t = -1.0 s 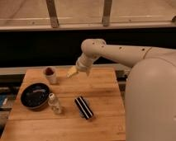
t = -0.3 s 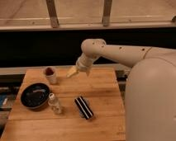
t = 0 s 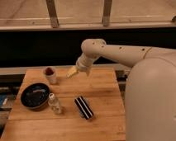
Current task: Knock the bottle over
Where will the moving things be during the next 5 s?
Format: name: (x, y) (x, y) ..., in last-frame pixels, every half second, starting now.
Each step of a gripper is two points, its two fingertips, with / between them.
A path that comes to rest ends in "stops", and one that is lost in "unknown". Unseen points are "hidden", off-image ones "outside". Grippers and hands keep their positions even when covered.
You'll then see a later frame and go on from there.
clear plastic bottle with white cap: (55, 104) (55, 104) (55, 104) (55, 104) (55, 104) (55, 104) (55, 104) (55, 104) (54, 102) (58, 95) (74, 89)
robot's right gripper: (68, 79)/(85, 76) (69, 79)/(84, 77) (74, 79)/(79, 78) (72, 85)/(73, 85) (66, 103)/(67, 102) (66, 104)/(68, 103) (67, 108)/(68, 108) (63, 122)/(64, 121) (55, 117)/(56, 116) (57, 100)/(59, 99) (59, 93)/(61, 92)

